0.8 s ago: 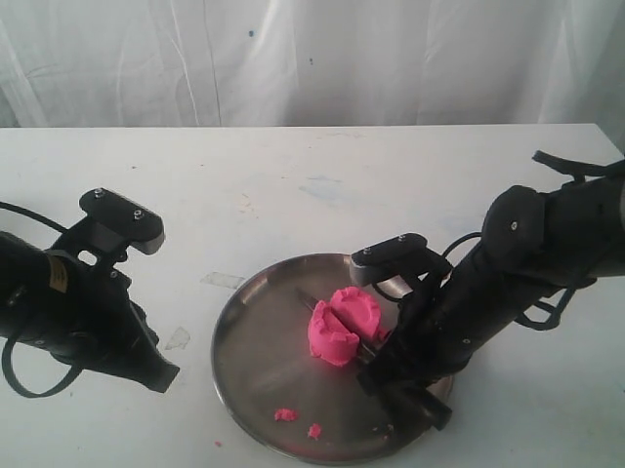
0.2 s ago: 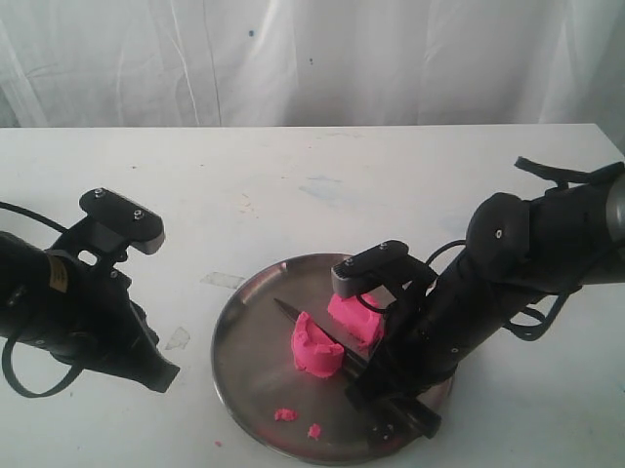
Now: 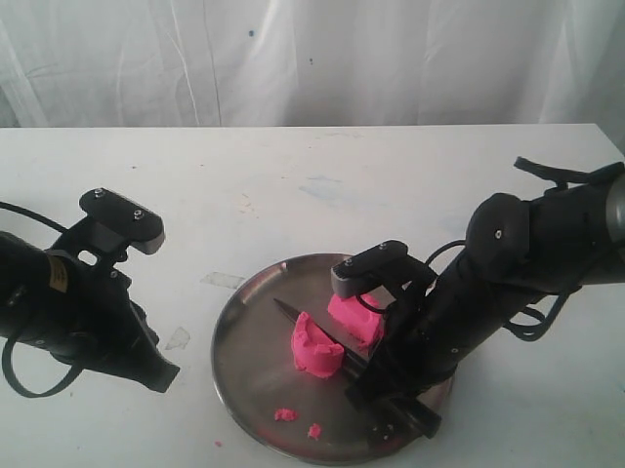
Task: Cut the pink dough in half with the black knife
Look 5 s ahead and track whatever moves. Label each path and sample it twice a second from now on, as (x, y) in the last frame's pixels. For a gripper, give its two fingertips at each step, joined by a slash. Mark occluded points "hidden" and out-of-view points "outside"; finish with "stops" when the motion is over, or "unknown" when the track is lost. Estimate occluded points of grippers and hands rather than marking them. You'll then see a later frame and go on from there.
black knife: (359, 367) (376, 350) (389, 330) (428, 284) (474, 258) (458, 305) (445, 322) (425, 337) (415, 325) stops
pink dough half: (355, 314) (363, 308) (369, 304) (371, 303) (371, 303) (371, 303) (370, 304) (366, 305) stops
robot's right gripper: (371, 397)/(383, 388) (387, 383)/(399, 374) (403, 367)/(415, 358) (427, 282)/(441, 272) (487, 309)/(502, 299) (465, 340)/(479, 331) (446, 352)/(460, 343) (436, 368)/(449, 359) (418, 354)/(435, 342) (427, 281)/(439, 273) (622, 216)/(622, 216)

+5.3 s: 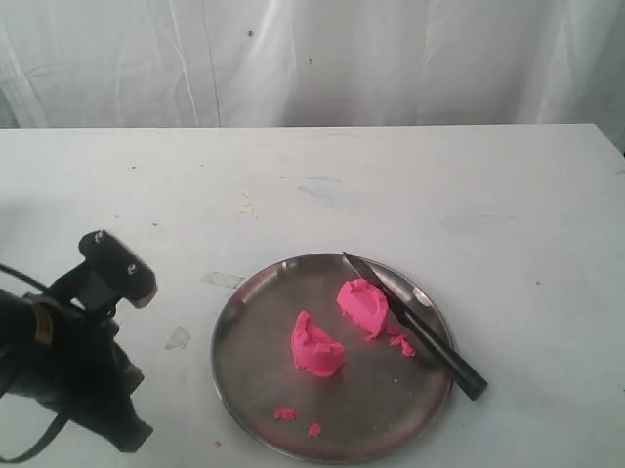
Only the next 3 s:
robot's left gripper: (131, 379)/(134, 381) (45, 239)/(49, 241) outside outside outside outside outside

